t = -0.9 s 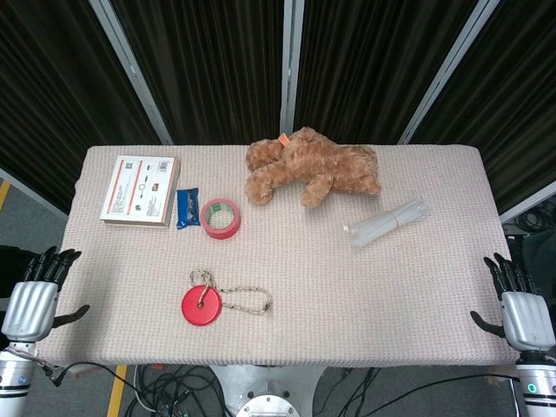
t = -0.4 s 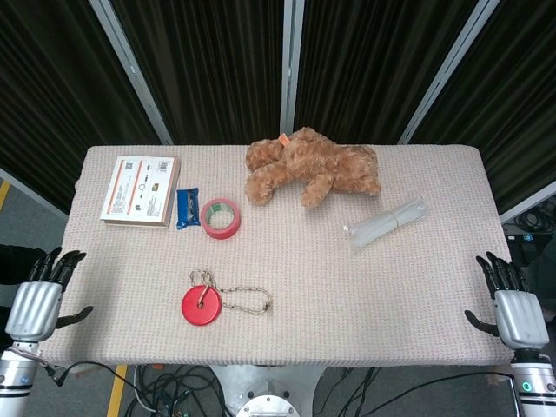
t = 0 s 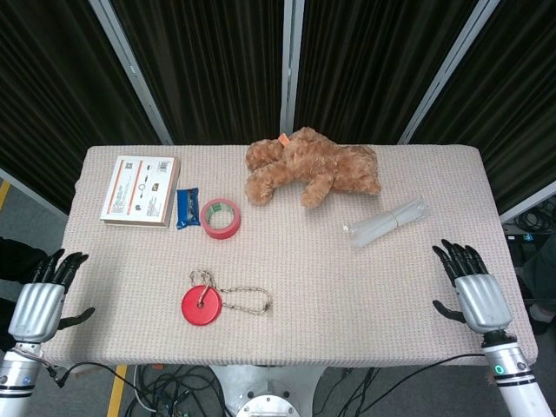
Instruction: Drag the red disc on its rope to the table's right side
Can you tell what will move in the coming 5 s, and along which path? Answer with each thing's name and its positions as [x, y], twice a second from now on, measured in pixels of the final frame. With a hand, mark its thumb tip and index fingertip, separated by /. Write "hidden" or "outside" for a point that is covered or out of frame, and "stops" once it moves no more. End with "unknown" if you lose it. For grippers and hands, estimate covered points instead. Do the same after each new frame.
red disc with rope: [201, 305] [201, 305] [201, 305] [201, 305] [201, 305] [201, 305] [201, 305] [201, 305] [201, 305] [202, 305] [251, 295]
left robot hand: [94, 309]/[88, 255] [93, 308]/[86, 255] [86, 310]/[77, 256] [81, 309]/[71, 256] [80, 309]/[69, 256] [76, 310]/[65, 257] [76, 310]/[64, 257] [75, 311]/[63, 258] [75, 311]/[63, 258] [76, 310]/[64, 257] [82, 311]/[72, 258]
right robot hand: [434, 301]/[434, 247] [352, 300]/[325, 253] [313, 312]/[278, 274] [288, 320]/[247, 288] [282, 322]/[242, 293] [276, 320]/[242, 296] [275, 320]/[244, 298] [276, 317]/[251, 298] [270, 310]/[256, 297] [292, 293]/[281, 279] [360, 282]/[354, 267]

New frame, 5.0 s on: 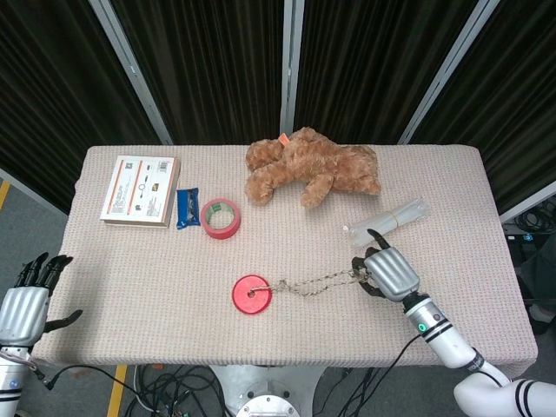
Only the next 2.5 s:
red disc with rope: [251, 295] [324, 284] [379, 277] [397, 275] stops
right robot hand: [360, 282]/[354, 267] [437, 274]/[435, 259] [494, 268]/[495, 252] [467, 251]/[467, 235] [388, 261]/[382, 248] [406, 272]/[397, 214]

